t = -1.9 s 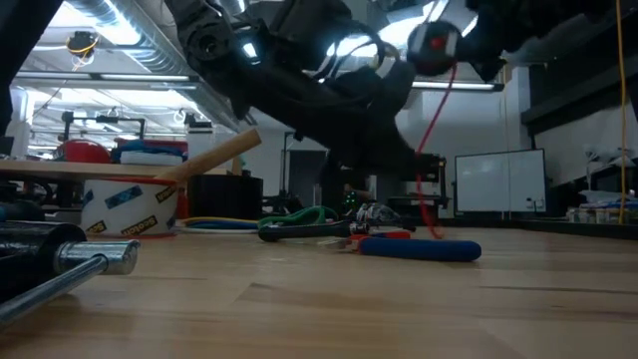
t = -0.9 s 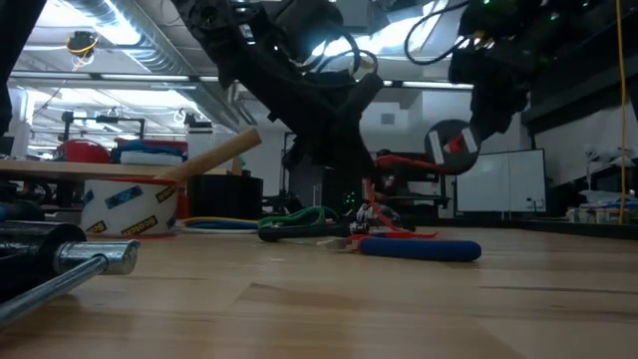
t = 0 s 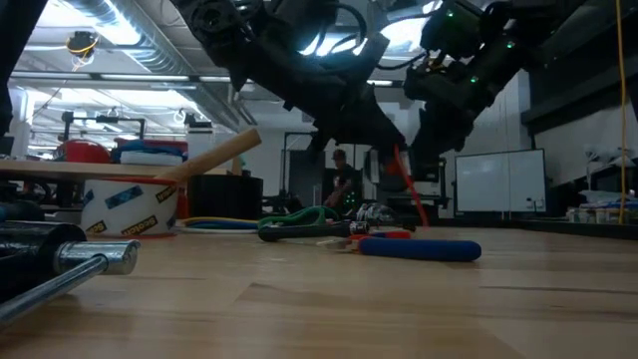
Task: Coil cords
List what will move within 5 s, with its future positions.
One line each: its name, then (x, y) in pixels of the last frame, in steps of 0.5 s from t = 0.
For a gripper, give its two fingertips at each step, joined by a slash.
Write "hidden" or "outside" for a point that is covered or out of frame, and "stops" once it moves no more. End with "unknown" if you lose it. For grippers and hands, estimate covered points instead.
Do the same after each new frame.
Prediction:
black cord spool: (387, 168) (363, 143) (345, 107) (355, 73) (368, 55) (377, 38) (384, 38) (407, 77) (423, 116) (412, 144) (377, 157)
red cord: (403, 175) (397, 166) (367, 145) (363, 128) (380, 106) (387, 93) (391, 101) (387, 133) (381, 144) (376, 144) (366, 147)
robot's left gripper: (400, 144)/(400, 144) (401, 140)/(401, 140) (376, 137)/(376, 137) (368, 131)/(371, 132) (367, 131)/(379, 133) (369, 131)/(383, 130) (362, 149)/(373, 149) (348, 169)/(348, 169) (336, 165)/(337, 165) (348, 141)/(348, 141) (361, 127)/(361, 127)
robot's right gripper: (404, 169)/(404, 169) (378, 146)/(378, 146) (364, 117)/(364, 117) (372, 88)/(372, 88) (378, 73)/(378, 73) (388, 47)/(388, 47) (391, 42)/(391, 43) (416, 86)/(416, 86) (448, 126)/(448, 126) (428, 152)/(428, 152) (396, 167)/(396, 167)

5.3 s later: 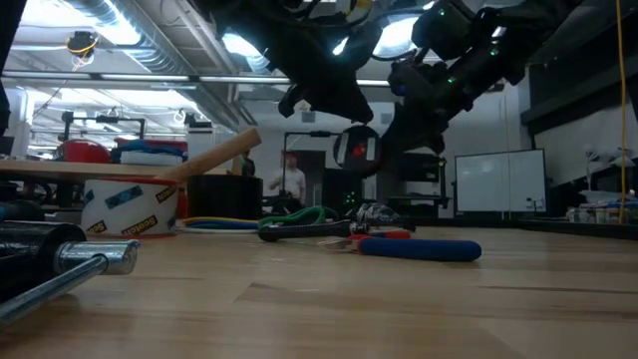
black cord spool: (357, 151) (337, 111) (344, 110) (347, 99) (350, 88) (362, 74) (376, 75) (385, 92) stops
red cord: (356, 150) (337, 119) (345, 118) (353, 104) (362, 91) (376, 75) (394, 70) (403, 86) (402, 89) (399, 97) (393, 112)
robot's left gripper: (369, 117)/(369, 117) (374, 109)/(374, 109) (361, 114)/(361, 114) (361, 113)/(363, 113) (360, 116)/(362, 115) (342, 146)/(343, 146) (352, 145)/(367, 137) (389, 107)/(402, 91) (395, 104)/(408, 87) stops
robot's right gripper: (375, 158)/(375, 158) (350, 119)/(350, 119) (359, 117)/(359, 117) (364, 94)/(364, 94) (363, 90)/(363, 90) (369, 83)/(369, 83) (386, 76)/(386, 76) (396, 98)/(396, 98) stops

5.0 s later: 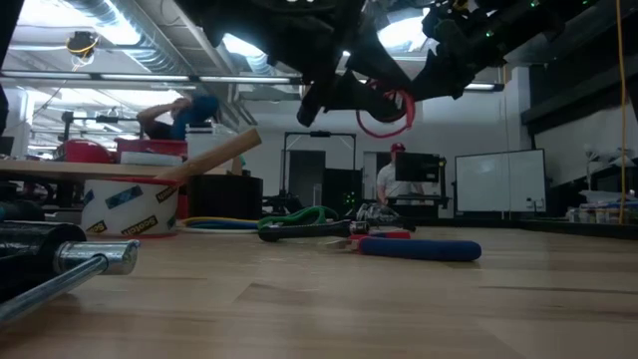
black cord spool: (387, 97) (387, 90) (418, 128) (401, 149) (382, 161) (361, 139) (340, 117) (331, 108) (331, 110) (335, 120) (345, 132)
red cord: (393, 112) (377, 137) (365, 145) (366, 145) (365, 143) (355, 131) (345, 119) (341, 115) (339, 120) (340, 130) (348, 141)
robot's left gripper: (395, 106)/(408, 88) (360, 148)/(361, 148) (340, 156)/(340, 156) (359, 120)/(359, 120) (377, 96)/(377, 96) (382, 91)/(382, 91) (384, 89)/(384, 89) (385, 88)/(385, 88) (380, 99)/(380, 99) (372, 109)/(372, 109) (372, 110)/(372, 110)
robot's right gripper: (399, 102)/(399, 102) (398, 97)/(398, 97) (428, 131)/(428, 131) (427, 152)/(427, 152) (393, 165)/(393, 165) (370, 154)/(370, 154) (349, 119)/(349, 119) (347, 115)/(347, 115) (346, 113)/(346, 113) (346, 113)/(346, 114) (364, 139)/(364, 139)

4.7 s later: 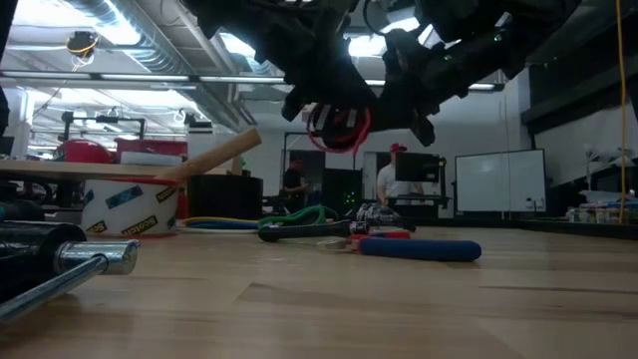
black cord spool: (337, 125) (351, 138) (344, 129) (345, 121) (349, 112) (350, 119) (351, 130) (351, 142) (352, 134) (354, 137) (356, 141)
red cord: (341, 134) (353, 146) (348, 133) (349, 120) (354, 116) (354, 120) (352, 125) (351, 130) (347, 138) (344, 158) (344, 180)
robot's left gripper: (374, 108)/(374, 108) (373, 109)/(373, 109) (386, 90)/(386, 90) (398, 65)/(398, 65) (395, 68)/(395, 68) (396, 66)/(396, 66) (395, 55)/(395, 54) (371, 92)/(371, 92) (353, 120)/(353, 120) (334, 136)/(335, 135) (310, 156)/(316, 151)
robot's right gripper: (355, 129)/(355, 129) (368, 146)/(368, 146) (362, 139)/(362, 139) (360, 131)/(360, 131) (362, 126)/(362, 126) (359, 132)/(359, 132) (365, 132)/(365, 132) (366, 147)/(366, 147) (371, 140)/(371, 140) stops

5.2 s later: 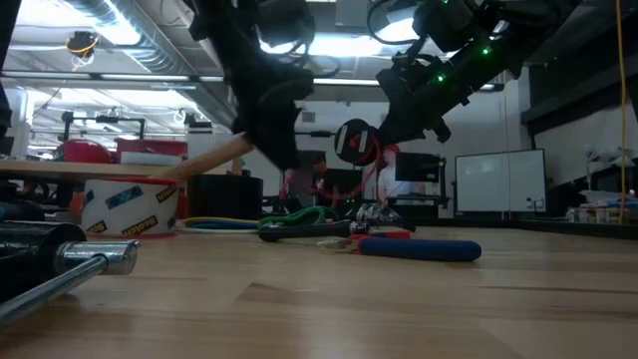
black cord spool: (357, 142) (353, 140) (351, 128) (365, 95) (374, 88) (380, 118) (386, 148) (376, 162) (347, 145) (349, 113) (383, 93)
red cord: (344, 187) (350, 194) (354, 187) (364, 166) (368, 153) (364, 158) (361, 162) (361, 166) (362, 166) (353, 155) (355, 144)
orange mallet with wooden handle: (161, 179) (155, 176) (149, 182) stops
robot's left gripper: (288, 167)/(296, 166) (311, 182)/(319, 181) (310, 199)/(318, 204) (329, 185)/(339, 188) (341, 175)/(352, 177) (339, 180)/(340, 180) (329, 164)/(329, 164) (352, 150)/(352, 150) (360, 145)/(360, 145) (354, 144)/(354, 144) (349, 146)/(349, 146)
robot's right gripper: (372, 145)/(372, 145) (369, 144)/(369, 144) (363, 134)/(363, 134) (376, 98)/(376, 98) (387, 78)/(387, 78) (394, 91)/(394, 91) (424, 141)/(424, 141) (393, 176)/(393, 176) (360, 152)/(360, 152) (361, 114)/(361, 114) (394, 97)/(394, 97)

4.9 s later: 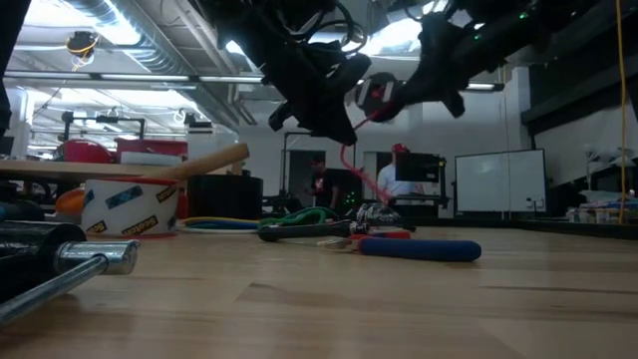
black cord spool: (379, 97) (392, 84) (395, 77) (394, 61) (395, 61) (396, 59) (396, 59) (392, 72) (386, 81) (382, 70) (377, 59)
red cord: (355, 146) (357, 138) (369, 131) (403, 115) (408, 112) (427, 91) (436, 88) (431, 110) (421, 123) (412, 112) (402, 102)
robot's left gripper: (350, 145)/(350, 145) (353, 142)/(354, 141) (350, 146)/(353, 145) (344, 154)/(348, 153) (345, 154)/(348, 154) (323, 171)/(325, 171) (335, 160)/(339, 159) (337, 174)/(345, 170) (371, 144)/(382, 134) stops
robot's right gripper: (392, 104)/(392, 104) (412, 102)/(412, 102) (408, 87)/(408, 87) (403, 72)/(403, 72) (403, 74)/(403, 74) (405, 70)/(405, 70) (405, 70)/(405, 70) (399, 84)/(399, 84) (398, 95)/(398, 95) (394, 84)/(394, 84) (387, 70)/(387, 70)

